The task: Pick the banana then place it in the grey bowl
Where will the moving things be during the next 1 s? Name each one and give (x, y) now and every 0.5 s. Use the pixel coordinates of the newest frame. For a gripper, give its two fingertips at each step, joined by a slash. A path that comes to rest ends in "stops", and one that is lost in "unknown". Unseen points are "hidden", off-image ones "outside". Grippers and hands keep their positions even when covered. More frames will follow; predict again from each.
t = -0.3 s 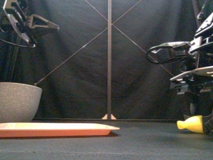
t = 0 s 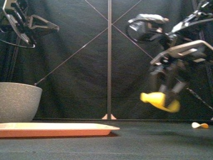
yellow banana: (161, 102) (85, 67) (44, 56)
right gripper: (165, 107)/(155, 102) (78, 63)/(82, 61) (37, 47)/(43, 51)

